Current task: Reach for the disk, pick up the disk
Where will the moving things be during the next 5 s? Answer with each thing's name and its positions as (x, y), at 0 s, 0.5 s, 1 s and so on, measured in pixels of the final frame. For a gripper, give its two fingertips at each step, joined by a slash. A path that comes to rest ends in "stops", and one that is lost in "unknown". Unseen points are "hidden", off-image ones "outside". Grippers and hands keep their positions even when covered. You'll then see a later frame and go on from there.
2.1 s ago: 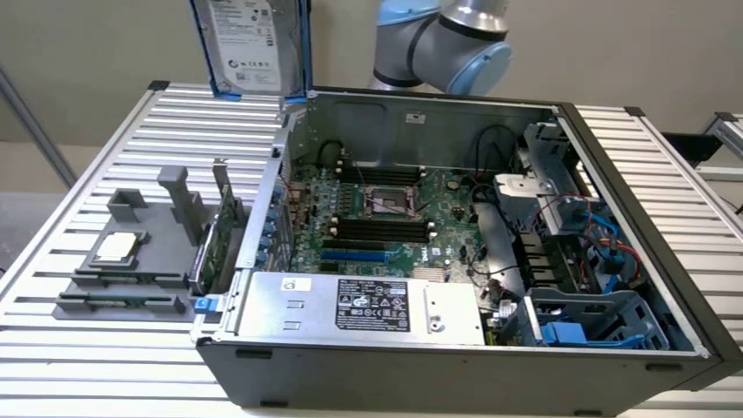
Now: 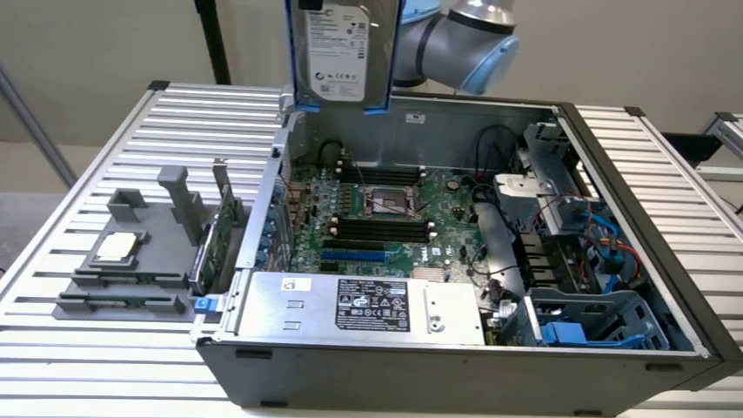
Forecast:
hard disk in blue caddy: (345, 44) (367, 48) (390, 51) (413, 55) (428, 61) (442, 67) (456, 74) (471, 82) (488, 90) (506, 98) (530, 109)
gripper: outside/(314, 10) (338, 1)/(338, 13) (362, 4)/(362, 16) (386, 7)/(387, 19) (408, 12)/(410, 25) (418, 20)/(421, 34) (428, 30)/(431, 44) (438, 39)/(442, 54) (453, 48)/(458, 64) (472, 56)/(478, 73) (495, 65)/(502, 83)

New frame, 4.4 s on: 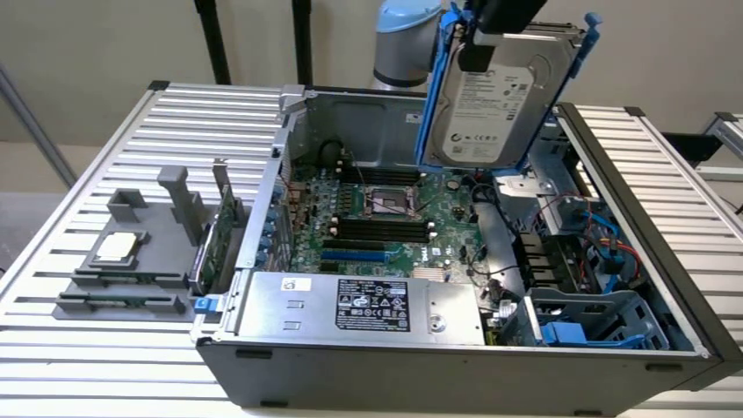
hard disk in blue caddy: (502, 96) (525, 107) (549, 117) (572, 127) (595, 138) (617, 149) (636, 161) (656, 173) (675, 186) (685, 197) (693, 209)
gripper: (468, 54)/(474, 71) (490, 63)/(497, 81) (514, 73)/(522, 92) (540, 85)/(549, 104) (566, 96)/(577, 116) (592, 106)/(604, 127) (622, 115)/(636, 137) (653, 125)/(668, 147) (669, 140)/(686, 165) (682, 155)/(700, 182) (687, 164)/(706, 191)

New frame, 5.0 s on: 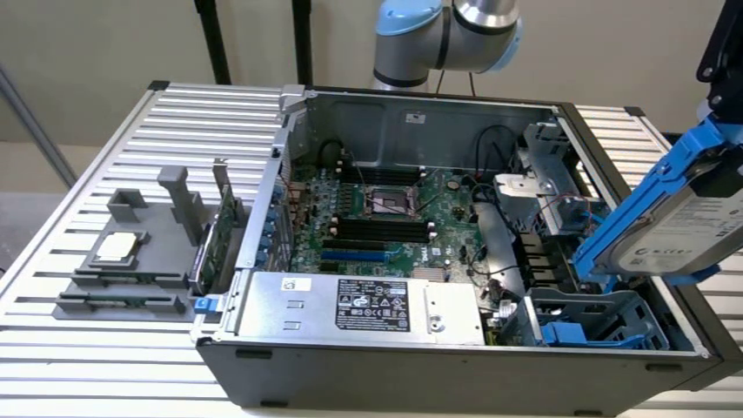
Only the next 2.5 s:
hard disk in blue caddy: (693, 209) (694, 221) (694, 232) (688, 233) (680, 228) (672, 221)
gripper: (687, 164)/(706, 191) (684, 173)/(703, 200) (685, 185)/(706, 212) (678, 186)/(699, 213) (666, 177)/(685, 203) (662, 173)/(681, 199)

